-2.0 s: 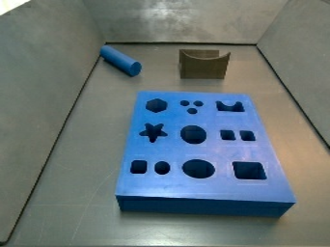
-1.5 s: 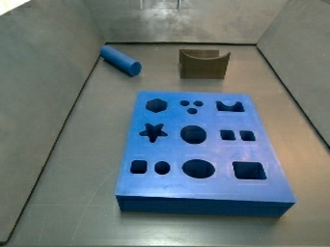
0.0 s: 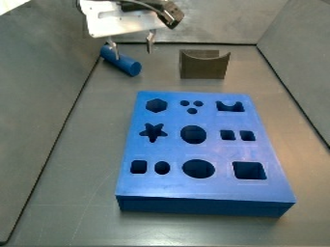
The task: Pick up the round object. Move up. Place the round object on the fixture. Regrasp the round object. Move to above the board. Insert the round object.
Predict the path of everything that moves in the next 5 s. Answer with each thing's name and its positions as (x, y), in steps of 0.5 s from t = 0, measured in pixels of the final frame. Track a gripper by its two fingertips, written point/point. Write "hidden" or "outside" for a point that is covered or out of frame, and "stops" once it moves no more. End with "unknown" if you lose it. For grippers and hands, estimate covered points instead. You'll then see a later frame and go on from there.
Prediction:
blue cylinder: (120, 60) (123, 59) (126, 58) (126, 56) (126, 53) (126, 44) (125, 32) (125, 17) (125, 4) hidden hidden
gripper: (148, 54)/(121, 59) (147, 64)/(120, 70) (140, 68)/(124, 72) (139, 67)/(127, 70) (140, 64)/(128, 67) (139, 56)/(127, 59) (139, 43)/(126, 46) (139, 30)/(125, 33) (137, 11)/(122, 13) outside outside

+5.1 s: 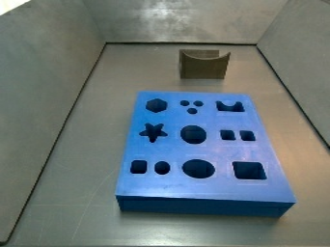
blue cylinder: hidden hidden hidden (190, 0) (199, 3) (204, 10) (203, 29) (203, 39) (205, 50) stops
gripper: outside outside outside (202, 5)/(185, 7) (213, 6)/(197, 7) (217, 12)/(201, 12) (215, 37)/(200, 36) (216, 40)/(201, 39) (226, 42)/(193, 41) (232, 18)/(197, 16) outside

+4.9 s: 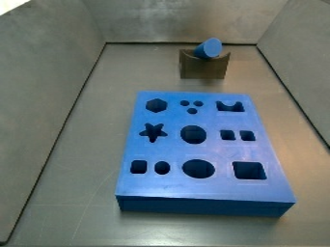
blue cylinder: (206, 49) (206, 49) (206, 49) (206, 49) (206, 49) (206, 49) (206, 49) (206, 49) (206, 49) (206, 49) (214, 33)
gripper: outside outside outside outside outside outside outside outside (231, 17)/(195, 17) (227, 40)/(194, 42) (219, 47)/(204, 47)

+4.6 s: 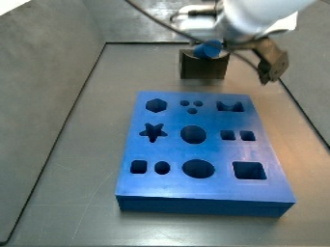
blue cylinder: (206, 49) (217, 29) (227, 8) hidden hidden hidden (168, 0) (160, 1) (184, 13) (202, 42) (205, 75)
gripper: (226, 45)/(193, 46) (223, 40)/(208, 41) (242, 4)/(225, 4) outside outside outside outside outside outside (219, 22)/(188, 19) (225, 64)/(196, 61)

